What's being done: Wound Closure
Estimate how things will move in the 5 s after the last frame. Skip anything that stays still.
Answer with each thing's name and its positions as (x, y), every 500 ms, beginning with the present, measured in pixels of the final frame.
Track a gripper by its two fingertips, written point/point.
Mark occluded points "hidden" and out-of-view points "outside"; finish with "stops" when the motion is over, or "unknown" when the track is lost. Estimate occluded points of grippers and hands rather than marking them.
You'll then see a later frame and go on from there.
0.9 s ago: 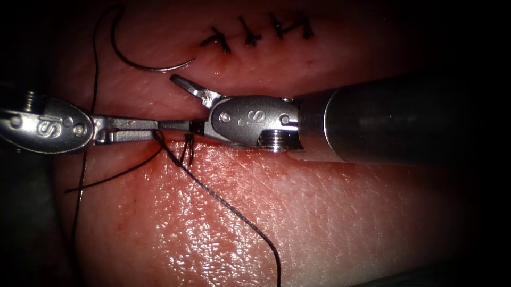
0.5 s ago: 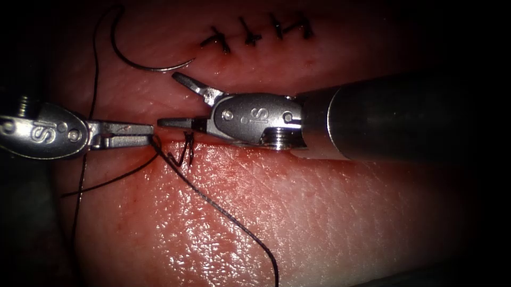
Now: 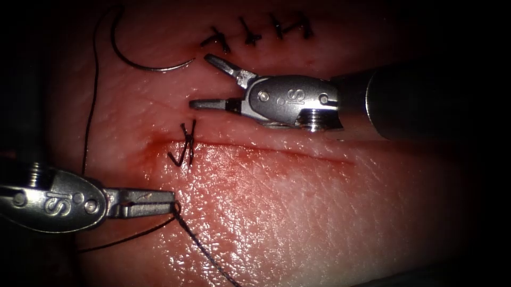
black suture thread piece: (171, 232) (236, 251) (302, 270) hidden hidden hidden hidden hidden hidden hidden hidden
left gripper: (174, 196)/(173, 208) (236, 219)/(235, 230) (298, 242)/(297, 252) (292, 238)/(288, 259) (235, 214)/(230, 257) (184, 178)/(184, 252) (144, 143)/(151, 211) (156, 136)/(164, 179) (169, 134)/(177, 180) (176, 144)/(179, 168) (179, 148)/(179, 157)
right gripper: (205, 57)/(190, 104) (216, 56)/(200, 104) (227, 55)/(211, 103) (230, 56)/(214, 104) (229, 58)/(212, 105) (235, 62)/(218, 109) (246, 73)/(232, 121) (248, 90)/(238, 140) (257, 101)/(248, 151) (259, 102)/(249, 151) (250, 107)/(242, 157)

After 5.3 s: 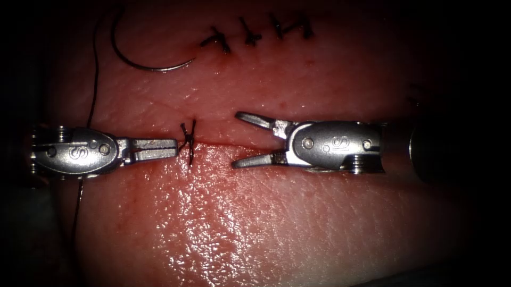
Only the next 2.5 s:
right gripper: (236, 115)/(232, 165) (194, 117)/(195, 166) (164, 117)/(167, 164) (146, 118)/(150, 166) (137, 118)/(141, 165) (131, 121)/(136, 167)

